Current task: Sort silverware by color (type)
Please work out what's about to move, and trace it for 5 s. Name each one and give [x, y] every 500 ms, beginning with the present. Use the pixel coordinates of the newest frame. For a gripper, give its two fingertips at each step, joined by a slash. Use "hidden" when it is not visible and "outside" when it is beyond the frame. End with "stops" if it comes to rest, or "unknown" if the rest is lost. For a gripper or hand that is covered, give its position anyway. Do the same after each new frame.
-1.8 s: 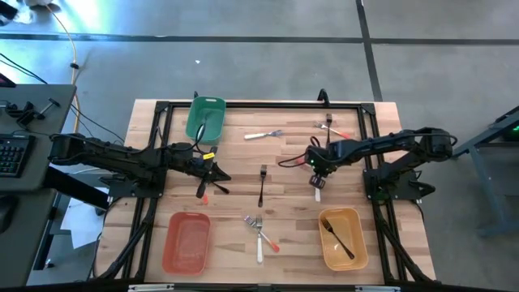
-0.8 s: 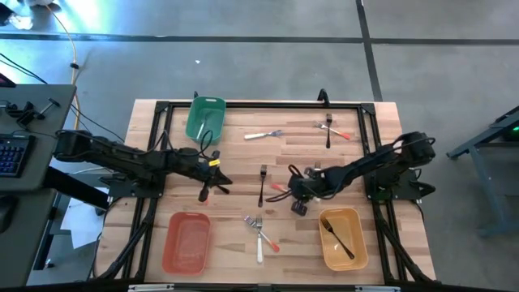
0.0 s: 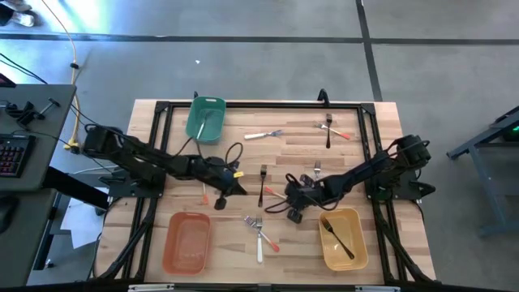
orange-handled fork: [279, 197] [278, 198] [278, 198] [277, 198] [275, 197] [269, 194] [220, 200] [187, 245] [194, 253] stops
black fork: [262, 186] [262, 186] [262, 186] hidden hidden hidden [250, 182] stops
robot's left gripper: [248, 195]/[248, 195] [266, 198]/[265, 199] [281, 199]/[279, 206] [287, 199]/[285, 206] [280, 203]/[279, 204] [264, 193]/[264, 193] [224, 200]/[224, 200] [190, 237]/[190, 237] [190, 254]/[190, 254] [189, 254]/[187, 255] [192, 251]/[190, 252]
robot's right gripper: [287, 203]/[287, 200] [287, 206]/[287, 205] [290, 210]/[290, 210] [290, 211]/[290, 211] [290, 211]/[290, 211] [291, 210]/[291, 210] [291, 209]/[291, 209] [288, 205]/[288, 205] stops

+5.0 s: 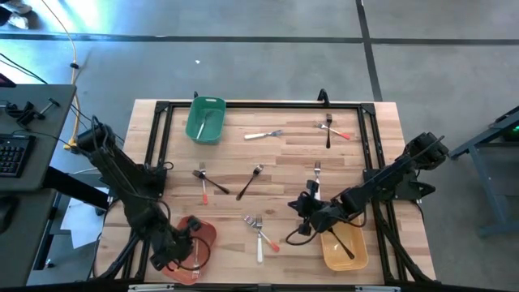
robot's left gripper: [192, 251]/[190, 252] [220, 243]/[220, 244] [225, 227]/[225, 227] [217, 216]/[217, 216] [213, 206]/[213, 206] [222, 191]/[222, 191] [228, 163]/[228, 163] [229, 156]/[229, 156] [231, 156]/[231, 156] [223, 134]/[223, 134] [218, 126]/[218, 126]
robot's right gripper: [288, 204]/[288, 204] [286, 198]/[286, 198] [286, 198]/[286, 198] [286, 198]/[286, 198] [284, 191]/[284, 191] [278, 166]/[278, 166] [290, 142]/[292, 140] [319, 126]/[322, 122] [326, 125]/[330, 122] stops

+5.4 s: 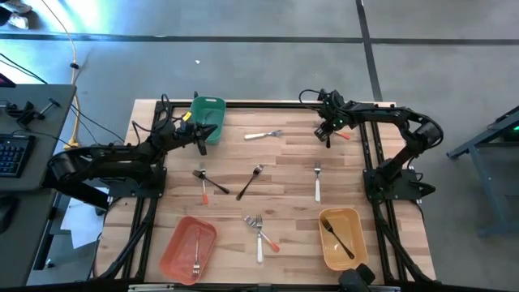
black fork: [211, 182] [211, 182] [211, 182] [211, 182] [211, 182] [211, 182] [211, 182] [211, 182] [213, 180] [216, 176] [232, 163]
robot's left gripper: [218, 126]/[218, 126] [219, 128]/[219, 128] [220, 130]/[220, 130] [220, 133]/[220, 133] [221, 136]/[221, 136] [226, 150]/[226, 150] [224, 175]/[224, 176] [215, 180]/[214, 186] [211, 177]/[209, 181] [212, 175]/[212, 175] [236, 164]/[236, 164]
robot's right gripper: [323, 129]/[326, 126] [324, 129]/[326, 127] [310, 132]/[314, 128] [289, 147]/[291, 143] [270, 160]/[270, 160] [267, 151]/[268, 148] [250, 154]/[250, 154] [252, 158]/[252, 158] [252, 160]/[252, 160] [253, 159]/[253, 159] [262, 158]/[262, 157]

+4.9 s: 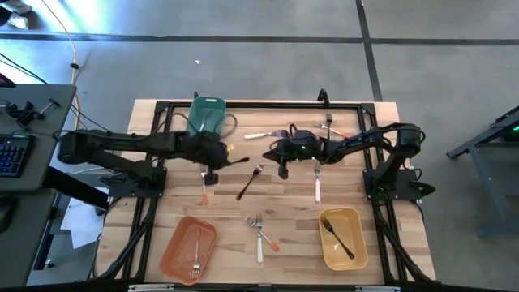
black fork: [230, 164] [237, 162] [243, 160] [244, 158] [248, 157] [273, 167] [317, 212] [336, 233] [340, 239] stops
robot's left gripper: [231, 164]/[231, 164] [244, 162]/[244, 162] [245, 159]/[245, 159] [245, 158]/[245, 158] [245, 156]/[245, 160] [242, 146]/[243, 148] [237, 137]/[237, 137] [237, 137]/[237, 137] [236, 134]/[236, 134] [236, 136]/[236, 136] [235, 139]/[235, 139]
robot's right gripper: [263, 157]/[263, 156] [252, 160]/[252, 152] [241, 160]/[243, 152] [242, 155]/[242, 154] [243, 156]/[243, 156] [270, 161]/[270, 161] [315, 208]/[315, 208] [334, 228]/[334, 228] [341, 233]/[342, 232] [344, 223]/[347, 221] [325, 191]/[330, 188]

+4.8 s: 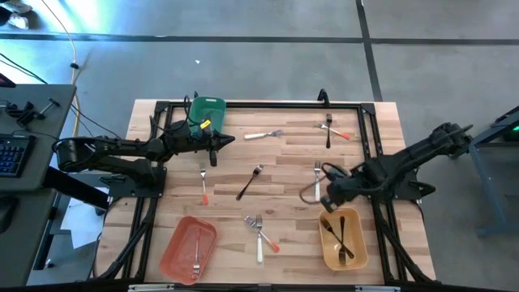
white-handled fork: [317, 182] [317, 182] [317, 182] [313, 178] [290, 165] [267, 152] [248, 141] [248, 141] [247, 141] [248, 140] [228, 127]
robot's left gripper: [236, 138]/[236, 138] [235, 140]/[235, 140] [235, 141]/[235, 141] [234, 140]/[234, 140] [225, 137]/[225, 137] [218, 146]/[218, 146] [231, 146]/[230, 153] [250, 140]/[250, 151] [255, 145]/[255, 150] [253, 141]/[253, 143] [217, 117]/[218, 118]
robot's right gripper: [331, 199]/[334, 197] [320, 184]/[329, 181] [314, 176]/[320, 175] [311, 176]/[311, 176] [284, 168]/[284, 167] [253, 150]/[253, 150] [249, 145]/[249, 145] [248, 146]/[248, 146] [248, 146]/[248, 146] [249, 143]/[250, 141] [262, 135]/[263, 131]

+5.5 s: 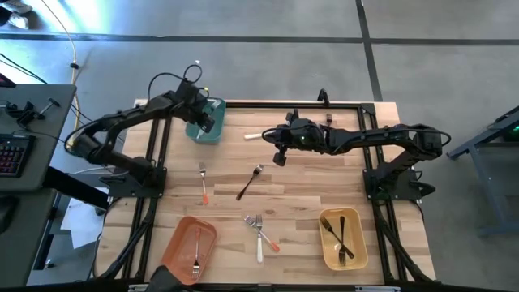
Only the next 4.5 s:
orange-handled fork: hidden hidden hidden [332, 131] [333, 131] [333, 130] [333, 130] [333, 130] [328, 130] [306, 132]
robot's left gripper: [209, 119]/[211, 120] [209, 120]/[211, 122] [218, 120]/[218, 120] [219, 133]/[219, 133] [220, 135]/[220, 135] [220, 135]/[220, 135] [220, 135]/[220, 135] [220, 136]/[220, 136] [220, 136]/[220, 136] [222, 145]/[222, 145]
robot's right gripper: [265, 137]/[266, 136] [267, 139]/[267, 139] [288, 135]/[289, 134] [321, 128]/[326, 123] [327, 130]/[331, 126] [328, 131]/[331, 128] [331, 129]/[331, 129] [332, 129]/[332, 129] [331, 128]/[331, 128] [291, 136]/[291, 136]

